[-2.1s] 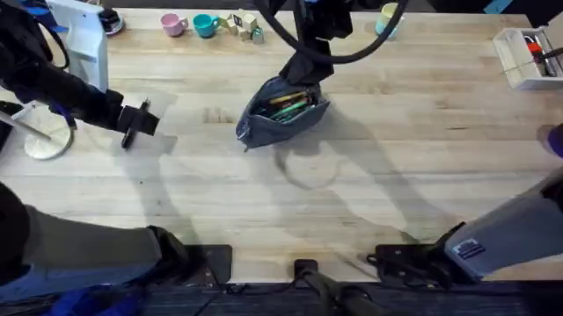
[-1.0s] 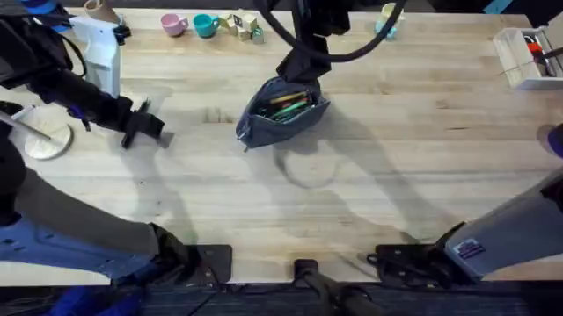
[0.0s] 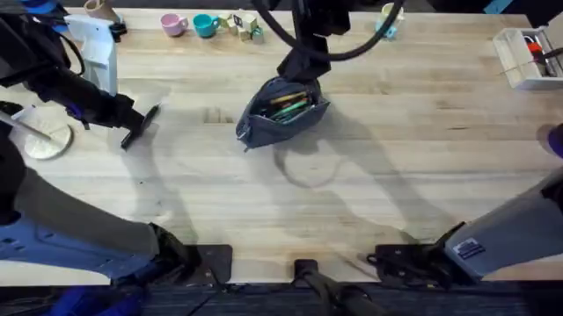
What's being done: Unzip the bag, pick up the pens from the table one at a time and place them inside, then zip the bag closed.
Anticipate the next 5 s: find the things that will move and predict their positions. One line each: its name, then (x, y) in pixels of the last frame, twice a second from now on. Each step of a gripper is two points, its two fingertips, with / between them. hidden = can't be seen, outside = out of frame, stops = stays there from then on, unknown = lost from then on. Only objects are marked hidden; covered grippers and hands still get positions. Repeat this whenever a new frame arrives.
black pen: (141, 126) (161, 104) (220, 61) (279, 63) (295, 64) hidden hidden hidden (289, 97) stops
robot's left gripper: (139, 128)/(140, 128) (158, 107)/(158, 107) (217, 62)/(217, 62) (272, 67)/(272, 67) (288, 70)/(288, 70) (275, 100)/(275, 100) (260, 90)/(294, 108) (255, 76)/(291, 100) (217, 71)/(254, 104) (189, 80)/(226, 121) (199, 108)/(224, 155)
robot's right gripper: (274, 67)/(266, 9) (288, 39)/outside (341, 10)/outside (377, 16)/outside (378, 13)/outside (378, 13)/outside (378, 13)/outside (358, 28)/outside (348, 37)/outside (346, 31)/outside (345, 30)/outside

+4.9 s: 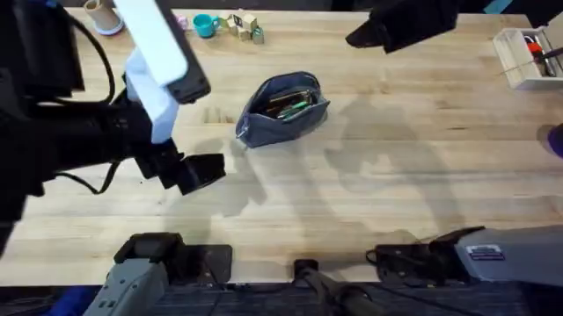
robot's left gripper: (197, 103)/(223, 151) (190, 103)/(215, 140) (188, 96)/(212, 128) (188, 96)/(206, 136) (183, 95)/(203, 134) stops
robot's right gripper: (346, 31)/outside (345, 29)/outside (345, 29)/outside (319, 51)/(348, 36) (267, 75)/(313, 62) (264, 125)/(308, 104) (247, 120)/(293, 99) (239, 108)/(290, 100) (236, 111)/(285, 116) (235, 115)/(279, 122) (226, 119)/(268, 126)

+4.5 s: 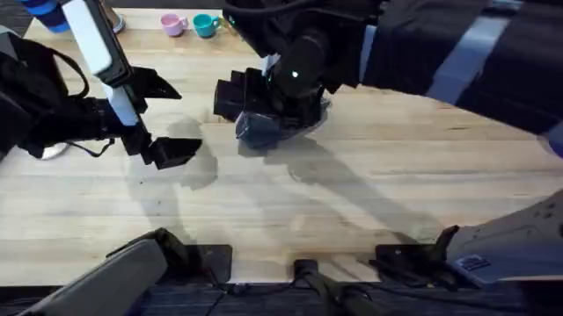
robot's left gripper: (183, 98)/(202, 137) (182, 98)/(202, 137) (182, 98)/(202, 137) (182, 98)/(202, 137) (182, 98)/(202, 137) (186, 106)/(205, 144) (197, 96)/(213, 134) (231, 85)/(241, 121) (249, 100)/(250, 100) stops
robot's right gripper: (235, 115)/(279, 122) (226, 119)/(268, 126) (229, 117)/(257, 122) (240, 120)/(251, 123) (246, 120)/(246, 120) (245, 106)/(245, 106) (242, 98)/(242, 98) (242, 98)/(242, 98) (246, 94)/(246, 94) (287, 73)/(287, 73) (316, 59)/(317, 59)

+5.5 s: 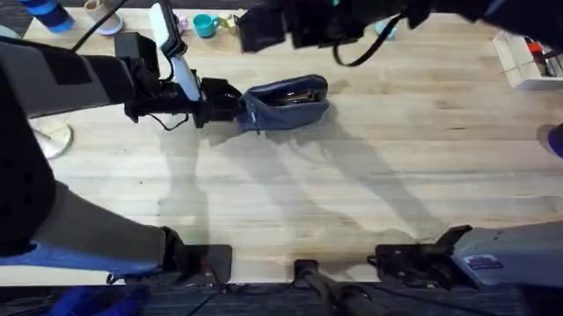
robot's left gripper: (249, 102)/(249, 102) (245, 93)/(252, 111) (239, 89)/(252, 117) (201, 83)/(219, 110) (192, 83)/(212, 109) stops
robot's right gripper: (254, 43)/(301, 39) (244, 61)/(291, 55) (244, 59)/(293, 62) (227, 84)/(280, 90) (223, 98)/(271, 111) (215, 100)/(264, 115) (215, 99)/(260, 113) (216, 99)/(257, 112) (230, 101)/(251, 108) (241, 102)/(244, 103) (243, 102)/(243, 102)

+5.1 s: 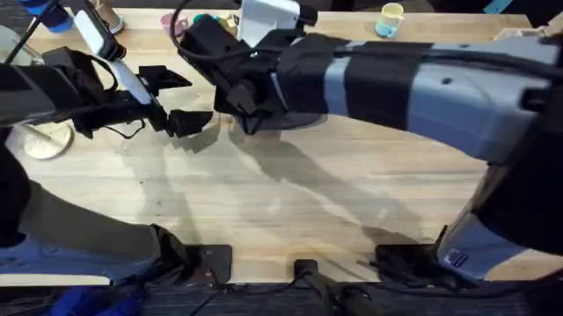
robot's left gripper: (193, 84)/(212, 110) (202, 80)/(219, 106) (240, 82)/(252, 114) (247, 98)/(247, 98) (250, 99)/(250, 99) (249, 99)/(249, 99) (249, 100)/(249, 100) (249, 101)/(249, 101) (242, 86)/(253, 116) (233, 78)/(247, 111) (210, 59)/(228, 98)
robot's right gripper: (242, 100)/(242, 100) (236, 78)/(236, 78) (240, 74)/(240, 74) (244, 74)/(244, 74) (285, 72)/(285, 72) (338, 57)/(339, 57) (355, 53)/(358, 53) (296, 51)/(328, 55) (303, 41)/(332, 50) (314, 49)/(342, 63) (307, 67)/(329, 80)

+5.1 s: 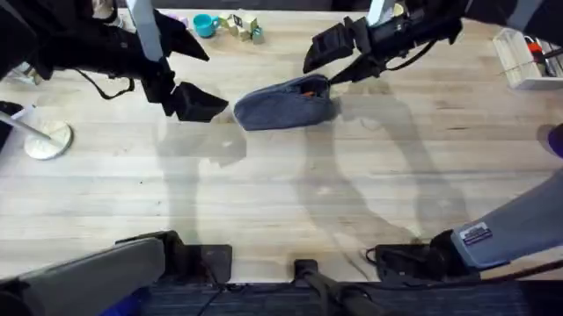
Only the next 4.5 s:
robot's right gripper: (305, 67)/(327, 78) (292, 85)/(312, 93) (280, 85)/(299, 93) (277, 81)/(291, 93) (277, 68)/(291, 80) (282, 49)/(298, 58) (296, 73)/(322, 75) (298, 75)/(325, 76) (294, 89)/(318, 93) (277, 93)/(297, 99)

